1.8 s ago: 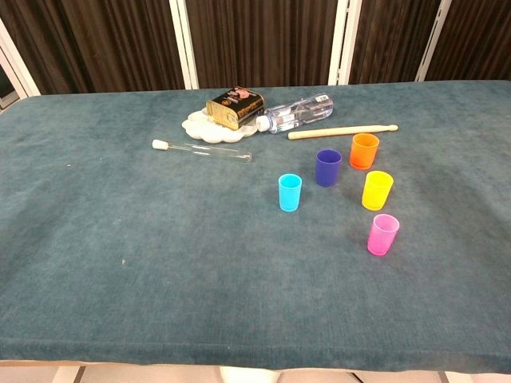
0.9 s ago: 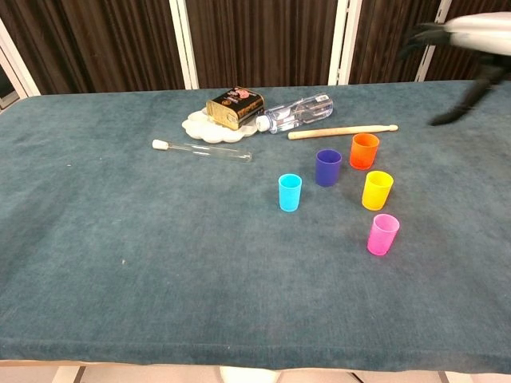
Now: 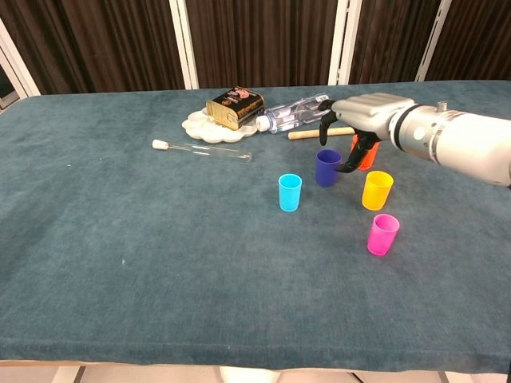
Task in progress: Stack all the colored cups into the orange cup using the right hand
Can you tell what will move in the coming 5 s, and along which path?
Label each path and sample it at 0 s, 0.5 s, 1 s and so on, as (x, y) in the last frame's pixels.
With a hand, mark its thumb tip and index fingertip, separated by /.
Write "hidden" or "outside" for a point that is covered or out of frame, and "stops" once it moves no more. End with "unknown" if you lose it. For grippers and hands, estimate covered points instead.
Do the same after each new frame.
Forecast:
dark blue cup: (327, 168) (328, 164) (355, 138) (368, 134) (364, 150) (364, 150) (364, 150) (364, 150) (364, 150) (364, 150) hidden
yellow cup: (377, 190) (377, 190) (377, 190) (377, 190) (377, 190) (377, 190) (377, 184) (372, 114) (371, 116) (365, 143) hidden
right robot hand: (336, 168)/(323, 144) (331, 168)/(322, 148) (357, 143)/(349, 122) (373, 132)/(360, 100) (379, 154)/(351, 106) (388, 187)/(356, 153) (383, 188)/(366, 169) (375, 118)/(369, 88) (372, 119)/(366, 101) (372, 134)/(356, 98) (332, 169)/(308, 132)

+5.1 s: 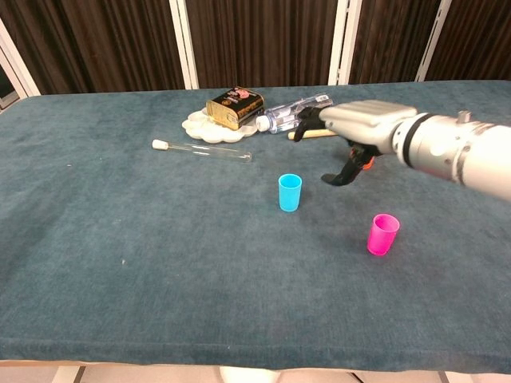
light blue cup: (290, 192) (290, 192) (294, 158) (333, 113) (362, 124) (367, 134) (364, 148) stops
pink cup: (382, 234) (382, 234) (382, 234) (382, 234) (382, 234) (382, 234) (382, 234) (382, 234) (383, 233) (382, 222) (373, 164)
right robot hand: (323, 177)/(296, 140) (296, 197)/(281, 176) (298, 163)/(289, 141) (334, 119)/(329, 96) (362, 129)/(358, 109) (365, 140)/(357, 113) (358, 172)/(329, 119) (381, 244)/(343, 209) (387, 240)/(365, 220) (387, 227)/(373, 210) (378, 168)/(366, 147)

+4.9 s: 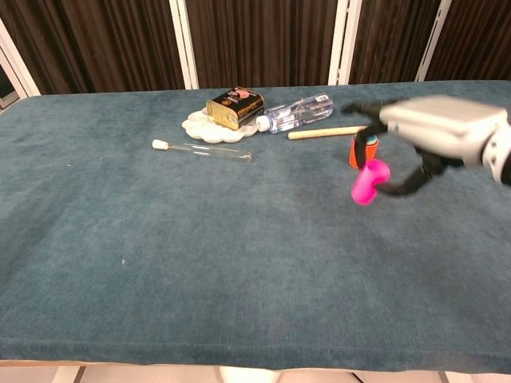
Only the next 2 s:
pink cup: (370, 182) (388, 93) (375, 115) (364, 147) (364, 147)
right robot hand: (375, 186)/(362, 166) (387, 95)/(383, 69) (374, 118)/(370, 102) (370, 135)/(354, 97) (459, 132)/(430, 55)

